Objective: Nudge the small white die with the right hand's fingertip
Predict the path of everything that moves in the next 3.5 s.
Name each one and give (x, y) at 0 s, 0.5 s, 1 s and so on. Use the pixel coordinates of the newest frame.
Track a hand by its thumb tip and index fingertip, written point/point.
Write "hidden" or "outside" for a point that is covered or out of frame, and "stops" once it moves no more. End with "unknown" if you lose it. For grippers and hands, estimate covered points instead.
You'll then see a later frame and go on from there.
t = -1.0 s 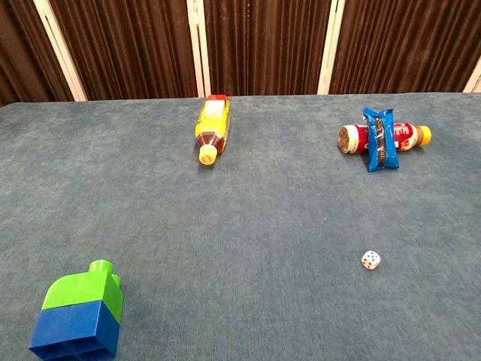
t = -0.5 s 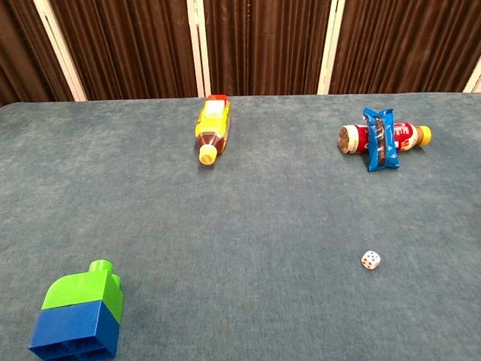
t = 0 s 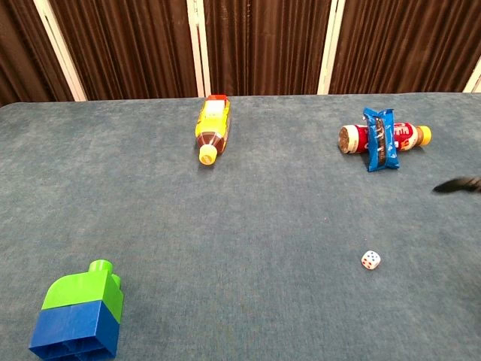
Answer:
small white die: (371, 260) (371, 260) (371, 260) (371, 260) (376, 256) (391, 253) stops
right robot hand: (479, 224)/(434, 190) (462, 267)/(394, 232) (449, 282)/(378, 248) (439, 288)/(370, 255) (447, 286)/(377, 251) (479, 278)/(409, 245) (479, 251)/(424, 216) outside

